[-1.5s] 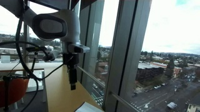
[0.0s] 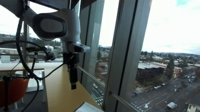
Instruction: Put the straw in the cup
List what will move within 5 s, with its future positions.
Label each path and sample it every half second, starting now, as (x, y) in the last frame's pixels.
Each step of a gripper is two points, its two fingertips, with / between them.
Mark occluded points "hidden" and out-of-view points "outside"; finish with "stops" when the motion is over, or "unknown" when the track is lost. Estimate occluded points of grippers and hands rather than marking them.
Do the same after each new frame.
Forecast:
gripper: (74, 89)/(72, 81) (74, 89)/(72, 81) (74, 89)/(72, 81) (74, 89)/(72, 81) (74, 89)/(72, 81) (74, 89)/(72, 81) (73, 90)/(71, 82) (86, 106)/(81, 94) outside/(104, 108) outside outside

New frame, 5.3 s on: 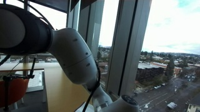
gripper: outside outside outside outside outside outside outside (88, 111)/(88, 111) (72, 110)/(72, 110) outside outside

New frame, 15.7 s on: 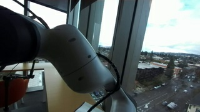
gripper: outside outside outside outside outside/(65, 111) outside/(58, 109) outside/(47, 104) outside/(47, 104) outside/(52, 110) (79, 110)/(64, 107) (80, 109)/(65, 106)

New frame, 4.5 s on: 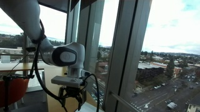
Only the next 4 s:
gripper: (79, 110)/(64, 107) (80, 108)/(65, 106) outside outside outside outside outside outside outside

